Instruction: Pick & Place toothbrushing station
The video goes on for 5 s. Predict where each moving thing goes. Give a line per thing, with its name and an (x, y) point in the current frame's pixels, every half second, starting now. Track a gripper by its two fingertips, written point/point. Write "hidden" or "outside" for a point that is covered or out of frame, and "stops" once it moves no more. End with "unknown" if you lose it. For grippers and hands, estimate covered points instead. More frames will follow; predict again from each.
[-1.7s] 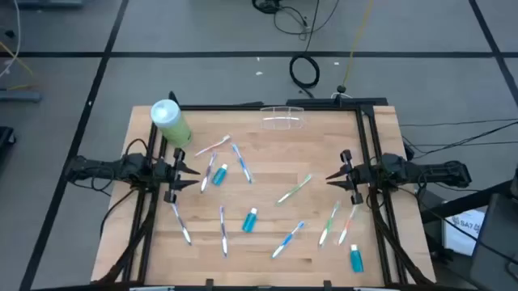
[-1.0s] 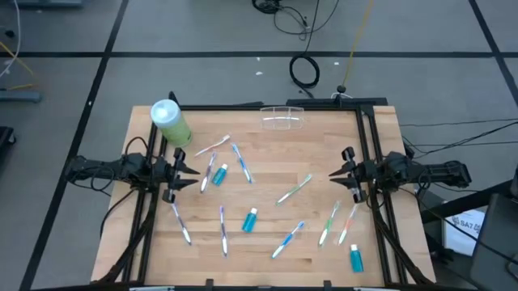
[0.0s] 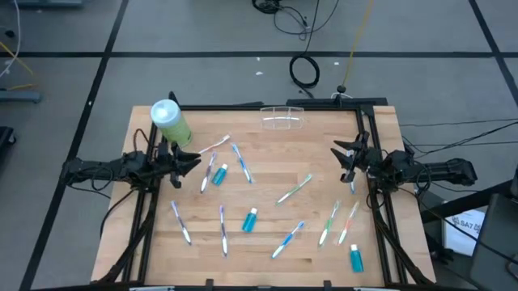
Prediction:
robot's left gripper: (202, 156)/(202, 161) (210, 155)/(212, 160) (213, 158)/(216, 162) (212, 159)/(215, 163) (209, 157)/(214, 162) (206, 158)/(212, 163) (206, 160)/(212, 164) (207, 161)/(212, 165) (207, 161)/(211, 165) (210, 164)/(210, 164) (214, 161)/(214, 161)
robot's right gripper: (328, 153)/(330, 146) (328, 152)/(330, 146) (328, 152)/(330, 146) (328, 152)/(330, 146) (328, 152)/(330, 146) (328, 152)/(330, 146) (326, 154)/(328, 148) (318, 158)/(320, 153) (314, 158)/(316, 153) stops

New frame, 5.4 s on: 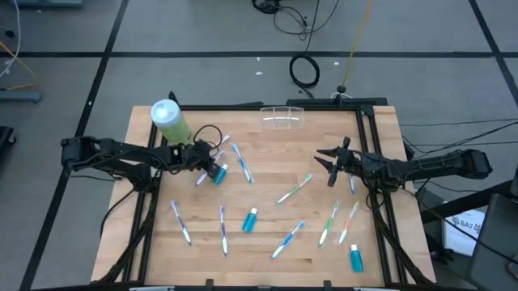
purple and white toothbrush: (210, 168) (216, 163) (224, 157) (232, 144) (241, 131) (250, 121) (259, 110) (268, 103) (266, 95) (269, 91) (273, 90)
robot's left gripper: (215, 160)/(215, 160) (222, 155)/(222, 155) (229, 150)/(229, 150) (235, 139)/(235, 139) (242, 125)/(242, 125) (253, 113)/(253, 113) (262, 105)/(262, 105) (268, 98)/(268, 98) (266, 90)/(266, 90) (267, 85)/(267, 85) (275, 86)/(275, 86)

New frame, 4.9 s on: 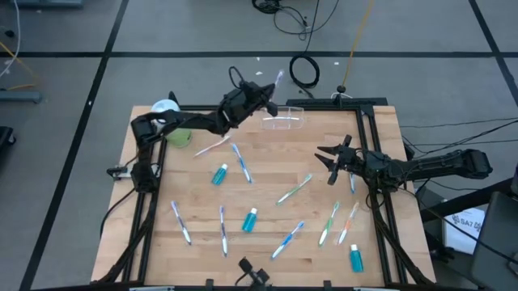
purple and white toothbrush: (273, 91) (273, 91) (273, 95) (273, 97) (274, 99) (274, 99) (280, 95) (282, 100) (280, 104) (276, 106) (273, 108)
robot's left gripper: (274, 85)/(274, 85) (275, 84)/(275, 84) (277, 89)/(277, 89) (278, 92)/(278, 92) (278, 93)/(278, 93) (278, 94)/(278, 94) (283, 89)/(283, 89) (287, 92)/(287, 92) (283, 99)/(283, 99) (277, 103)/(277, 103) (273, 106)/(274, 108)

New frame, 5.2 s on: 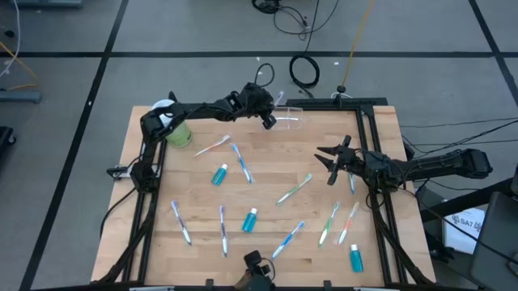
robot's left gripper: (272, 106)/(274, 109) (257, 104)/(259, 107) (247, 121)/(248, 125) (237, 146)/(238, 151) (227, 166)/(229, 170) (219, 171)/(221, 175) (215, 166)/(222, 175) (215, 172)/(222, 179) (214, 173)/(221, 182) (215, 175)/(220, 180) (219, 175)/(223, 180)

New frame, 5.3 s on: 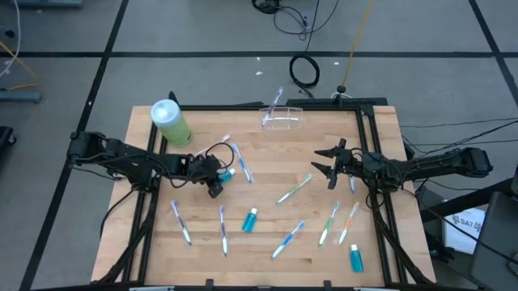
small teal mouthwash bottle: (225, 177) (226, 177) (228, 180) (228, 180) (230, 182) (238, 175) (244, 171) (247, 169) stops
robot's left gripper: (219, 175)/(223, 181) (221, 172)/(227, 183) (222, 177)/(226, 188) (225, 180)/(228, 187) (228, 179)/(231, 187) (239, 173)/(242, 181) (245, 167)/(247, 176) (247, 164)/(249, 174) stops
robot's right gripper: (311, 162)/(314, 152) (311, 162)/(314, 152) (311, 162)/(314, 152) (311, 162)/(314, 152) (311, 162)/(314, 152) (312, 158)/(314, 149) (294, 163)/(296, 154) (268, 170)/(269, 159) (258, 177)/(256, 161) (254, 175)/(253, 158) (250, 176)/(249, 160)

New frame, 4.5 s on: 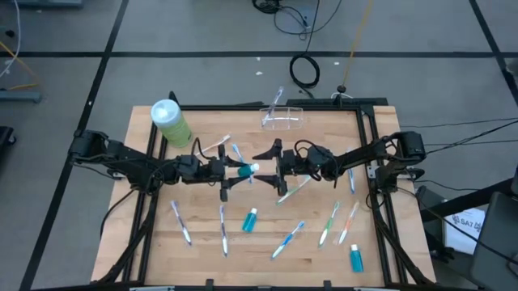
small teal mouthwash bottle: (248, 170) (248, 169) (248, 168) (248, 168) (248, 169) (251, 167) (264, 147) (275, 127) (283, 112) (283, 115) (284, 118)
robot's right gripper: (254, 175)/(253, 158) (250, 176)/(249, 160) (250, 172)/(249, 161) (250, 170)/(250, 163) (250, 169)/(250, 163) (250, 169)/(250, 164) (257, 154)/(257, 149) (273, 120)/(276, 116) (279, 108)/(282, 104) (278, 113)/(281, 110) (278, 115)/(282, 112)

